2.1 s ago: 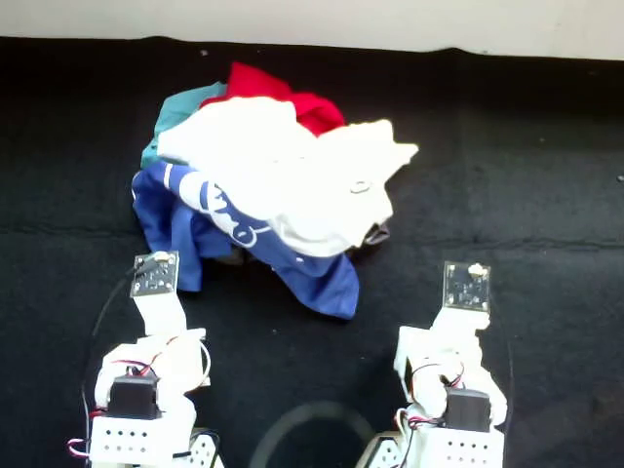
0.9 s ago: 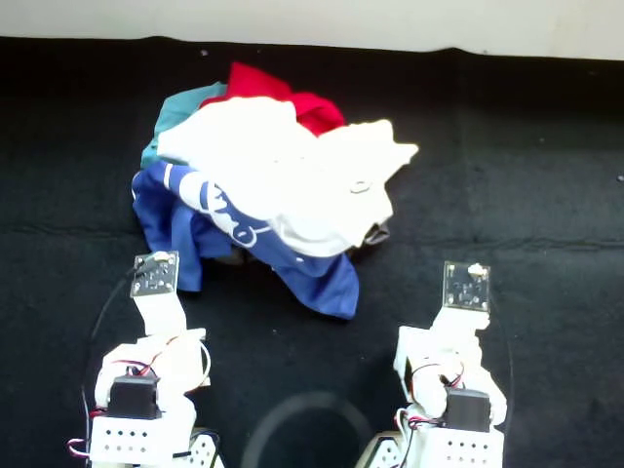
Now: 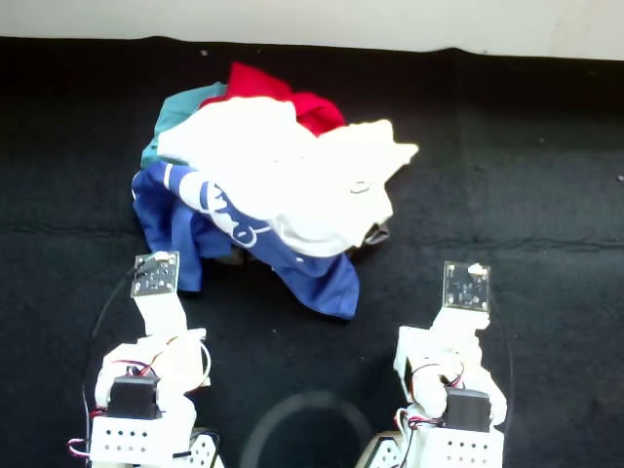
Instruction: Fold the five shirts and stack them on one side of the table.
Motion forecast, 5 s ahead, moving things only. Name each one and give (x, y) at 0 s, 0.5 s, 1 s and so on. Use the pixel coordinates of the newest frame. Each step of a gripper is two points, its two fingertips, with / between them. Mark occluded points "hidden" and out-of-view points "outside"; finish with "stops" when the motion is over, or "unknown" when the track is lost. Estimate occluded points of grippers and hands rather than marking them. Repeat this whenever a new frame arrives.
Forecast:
white shirt: (288, 174) (288, 174) (288, 174) (288, 174) (288, 174) (291, 174) (205, 202) (59, 250) (18, 255) stops
dark blue printed shirt: (242, 229) (242, 229) (242, 229) (242, 229) (242, 229) (243, 229) (163, 260) (27, 312) (4, 346) stops
left gripper: (179, 361)/(172, 361) (164, 353)/(154, 351) (159, 326)/(141, 322) (206, 276)/(174, 270) (253, 227)/(207, 219) (269, 203)/(236, 196) outside outside outside (88, 169)/(39, 179) (267, 176)/(207, 173)
right gripper: (431, 359)/(440, 361) (431, 359)/(440, 361) (431, 359)/(440, 361) (446, 350)/(455, 352) (460, 342)/(471, 343) (494, 313)/(507, 316) (513, 253)/(530, 256) (503, 189)/(523, 191) (472, 194)/(492, 197) (469, 199)/(490, 202) (461, 208)/(483, 211)

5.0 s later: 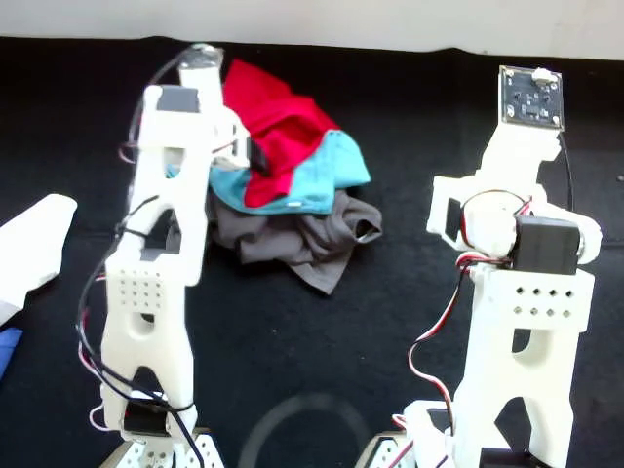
red shirt: (257, 132) (252, 126) (133, 166) (2, 239) (4, 278) stops
turquoise shirt: (255, 161) (250, 161) (143, 204) (28, 271) (25, 287) stops
gray printed shirt: (271, 216) (271, 216) (271, 216) (271, 216) (271, 216) (271, 216) (277, 214) (289, 213) (303, 214) (316, 214) (327, 225)
left gripper: (267, 176)/(207, 173) (220, 173)/(211, 171) outside outside outside outside (148, 199)/(91, 206) (159, 206)/(111, 210) (177, 217)/(146, 217) (196, 228)/(180, 224) (185, 254)/(176, 249)
right gripper: (461, 208)/(483, 211) (461, 208)/(483, 211) (446, 209)/(472, 210) (409, 213)/(443, 210) (339, 226)/(378, 216) (322, 242)/(357, 230) (362, 222)/(377, 217) (385, 204)/(401, 202) (384, 202)/(412, 198) (382, 199)/(422, 194) (352, 197)/(395, 188)

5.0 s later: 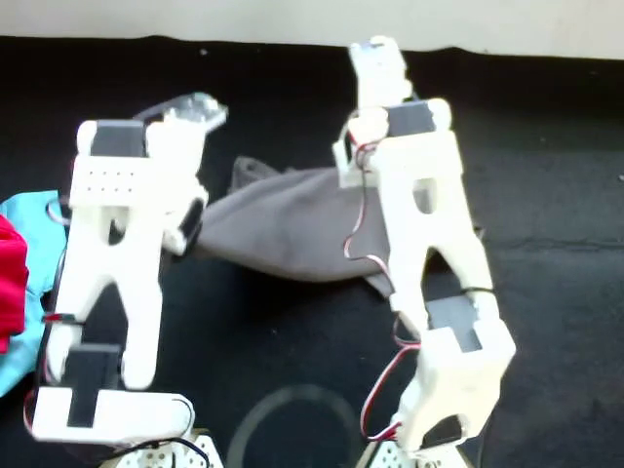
gray printed shirt: (327, 225) (314, 245) (314, 245) (314, 245) (313, 244) (308, 243) (298, 246) (293, 229) (298, 222) (305, 269) (302, 288)
left gripper: (185, 254)/(176, 249) (200, 345)/(164, 316) (190, 257)/(142, 236) (241, 201)/(195, 197) (236, 195)/(221, 193) (215, 183)/(206, 181) (193, 195)/(184, 193) (178, 187)/(169, 185) (174, 169)/(165, 168) (168, 197)/(159, 195) (164, 223)/(155, 220)
right gripper: (352, 197)/(395, 188) (335, 224)/(373, 215) (348, 187)/(390, 180) (340, 197)/(380, 188) (332, 202)/(368, 192) (308, 197)/(345, 185) (315, 209)/(335, 202) (338, 189)/(347, 186) (372, 186)/(381, 182) (387, 277)/(400, 269) (382, 310)/(406, 297)

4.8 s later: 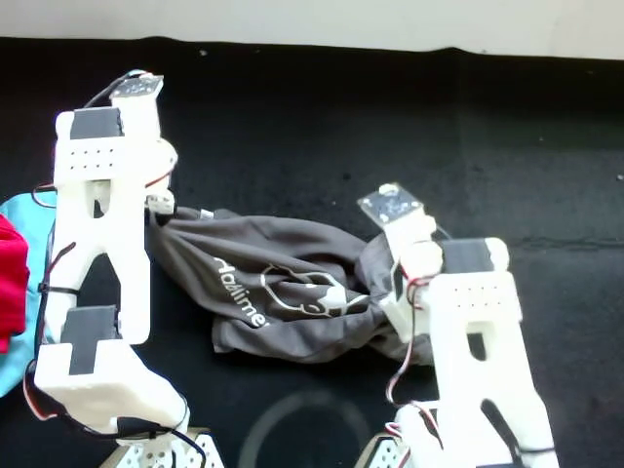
gray printed shirt: (302, 288) (302, 288) (302, 288) (301, 288) (299, 234) (294, 198) (309, 233) (314, 236) (320, 239) stops
left gripper: (164, 223)/(155, 220) (164, 223)/(155, 220) (164, 223)/(155, 220) (164, 223)/(155, 220) (163, 188)/(154, 187) (151, 148)/(142, 148) (157, 185)/(148, 184) (169, 228)/(160, 226) (181, 271)/(172, 268) (190, 300)/(181, 296) (185, 273)/(176, 270)
right gripper: (395, 331)/(415, 319) (362, 278)/(392, 265) (331, 257)/(364, 242) (330, 258)/(344, 252) (366, 175)/(376, 171) (399, 125)/(416, 122) (406, 161)/(441, 157) (387, 170)/(416, 166) (368, 180)/(390, 176) (357, 184)/(373, 180) (376, 167)/(390, 164)

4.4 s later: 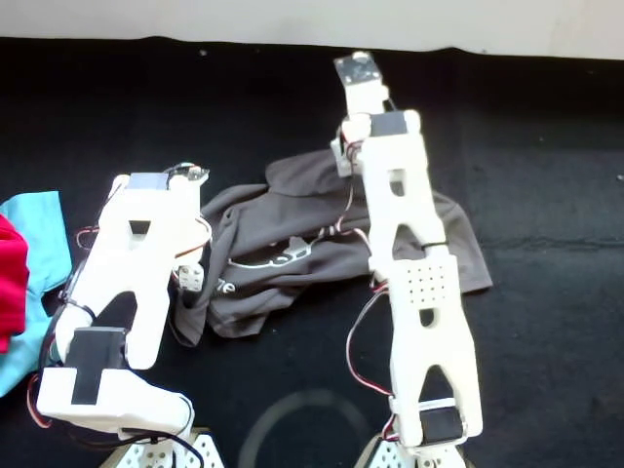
gray printed shirt: (324, 242) (324, 239) (324, 235) (324, 232) (311, 272) (313, 289) (315, 293) (315, 295) (309, 279) (299, 253) (302, 203)
left gripper: (191, 305)/(182, 301) (186, 279)/(177, 275) (181, 252)/(173, 249) (176, 225)/(168, 222) (181, 299)/(172, 294) (184, 321)/(175, 316) (185, 324)/(176, 319) (185, 317)/(176, 313) (177, 280)/(168, 277) (163, 225)/(154, 222) (144, 155)/(136, 154)
right gripper: (353, 187)/(370, 183) (372, 171)/(387, 167) (392, 154)/(404, 151) (411, 137)/(421, 135) (411, 278)/(422, 274) (425, 324)/(447, 313) (423, 333)/(455, 318) (416, 339)/(437, 330) (418, 302)/(429, 297) (421, 234)/(431, 230) (442, 125)/(451, 123)

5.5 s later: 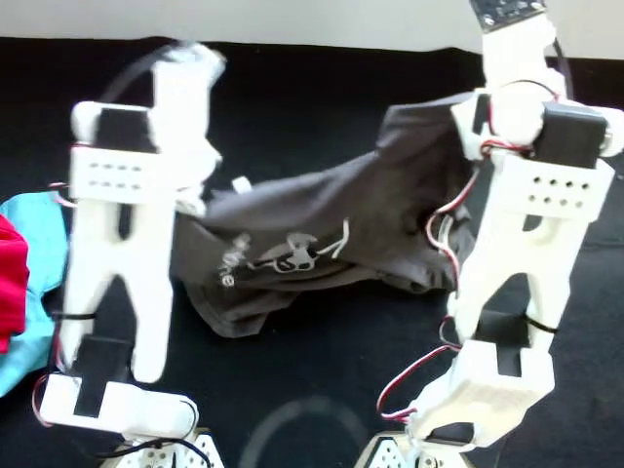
gray printed shirt: (333, 221) (340, 230) (345, 237) (345, 237) (344, 239) (345, 239) (345, 237) (342, 225) (340, 194) (337, 159) (349, 187)
left gripper: (193, 223)/(184, 219) (218, 229)/(188, 221) (241, 241)/(196, 229) (249, 273)/(211, 258) (246, 277)/(209, 261) (259, 283)/(231, 271) (252, 275)/(240, 269) (217, 211)/(208, 208) (161, 140)/(152, 137) (101, 70)/(92, 66) (59, 121)/(46, 117)
right gripper: (473, 126)/(483, 126) (479, 135)/(489, 136) (485, 142)/(494, 143) (485, 142)/(494, 143) (485, 142)/(494, 143) (485, 142)/(494, 143) (485, 142)/(494, 143) (492, 124)/(501, 125) (534, 74)/(545, 75) (584, 16)/(598, 18) outside

